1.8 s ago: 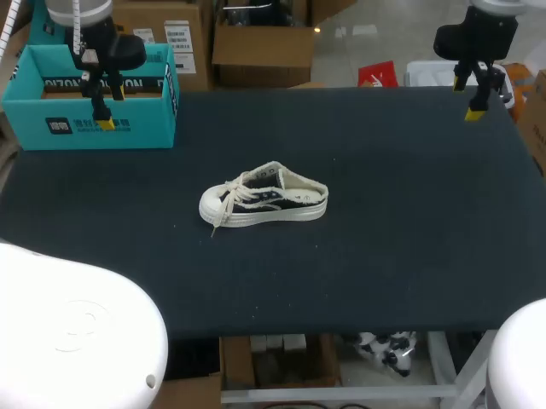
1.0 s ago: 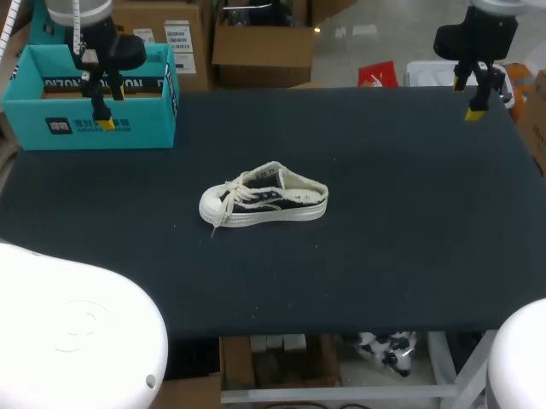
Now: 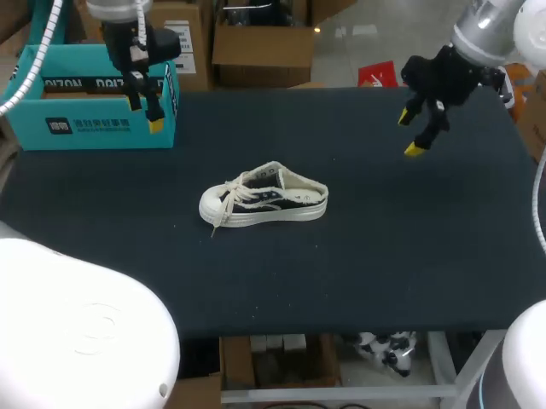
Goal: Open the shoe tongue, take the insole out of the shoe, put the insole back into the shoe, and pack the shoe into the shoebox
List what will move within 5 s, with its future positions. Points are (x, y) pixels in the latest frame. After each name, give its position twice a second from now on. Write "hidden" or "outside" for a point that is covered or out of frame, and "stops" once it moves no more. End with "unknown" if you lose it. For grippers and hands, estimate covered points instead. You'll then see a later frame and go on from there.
robot's left gripper: (146, 113) (155, 119) (171, 129) (215, 143) (233, 154) (234, 160) (237, 164) (251, 166) (268, 168) (274, 174) (267, 171)
robot's right gripper: (410, 133) (380, 152) (371, 157) (343, 181) (324, 196) (311, 201) stops

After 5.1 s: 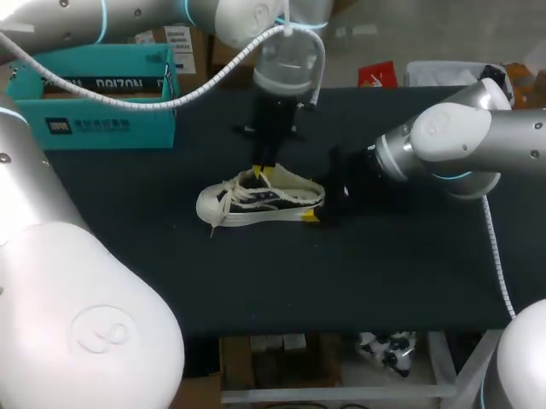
robot's left gripper: (262, 170) (227, 174) (221, 176) (231, 146) (249, 136) (269, 149) (276, 170) (273, 188) (266, 202) (266, 208) (267, 209)

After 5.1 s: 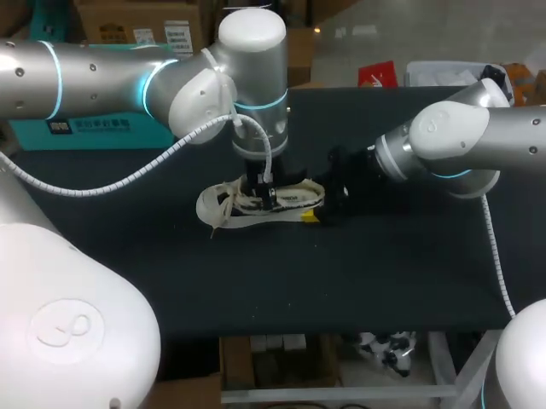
blue and white insole: (265, 201) (265, 201) (265, 200) (265, 197) (266, 194) (268, 191) (280, 186) (285, 173) (284, 159) (282, 147) (245, 140)
robot's left gripper: (267, 210) (266, 205) (268, 198) (267, 189) (269, 186) (275, 179) (286, 176) (285, 165) (287, 141) (286, 124) (245, 119)
robot's right gripper: (308, 203) (308, 202) (309, 202) (308, 201) (308, 200) (309, 200) (308, 201) (308, 201) (310, 201) (329, 200) (324, 167)

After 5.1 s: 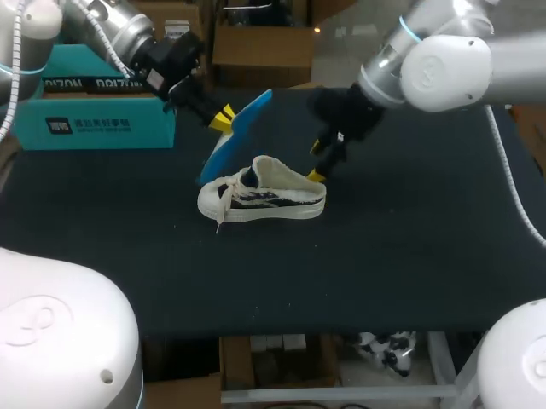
black and white canvas shoe: (261, 193) (261, 193) (261, 193) (261, 193) (262, 193) (266, 196) (273, 202) stops
blue and white insole: (233, 139) (181, 152) (160, 162) (167, 158) (185, 138) (210, 114) (223, 107) (226, 109) (229, 110) (228, 125) (231, 138)
robot's left gripper: (232, 120) (178, 134) (155, 145) (161, 144) (180, 124) (210, 95) (221, 90) (221, 96) (233, 90) (220, 112) (232, 125)
robot's right gripper: (318, 163) (284, 157) (277, 169) (276, 169) (275, 166) (280, 177) (289, 186) (302, 184) (309, 182) (332, 180) (352, 185)

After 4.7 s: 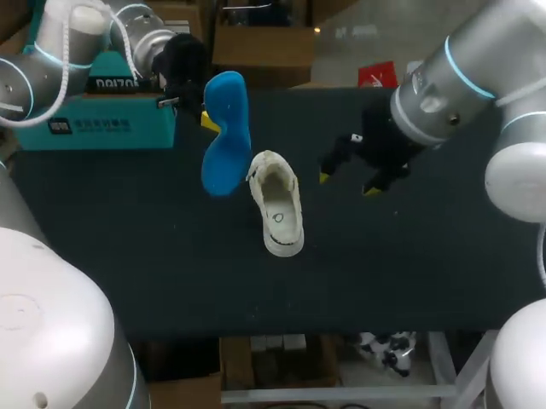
blue and white insole: (227, 135) (233, 140) (240, 145) (247, 149) (258, 176) (269, 183) (282, 190) (293, 191) (297, 190) (298, 192) (299, 195)
robot's left gripper: (223, 118) (237, 128) (240, 123) (242, 133) (253, 159) (272, 173) (277, 174) (290, 177) (294, 175) (288, 173) (259, 162)
robot's right gripper: (347, 182) (350, 185) (349, 175) (344, 173) (339, 183) (329, 185) (318, 193) (312, 193) (310, 190) (313, 191) (318, 199)

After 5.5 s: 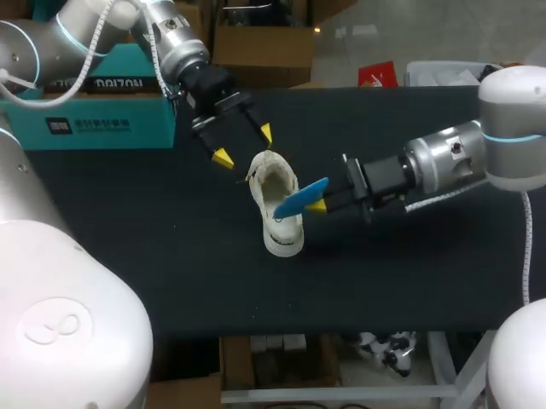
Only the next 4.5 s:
blue and white insole: (300, 199) (301, 192) (303, 191) (297, 199) (287, 209) (287, 206) (285, 202) (283, 210) (281, 212) (276, 209)
robot's left gripper: (249, 147) (250, 147) (251, 171) (254, 184) (270, 194) (271, 196) (275, 198) stops
robot's right gripper: (311, 205) (311, 201) (314, 201) (310, 200) (299, 211) (299, 211) (297, 211) (292, 214) stops

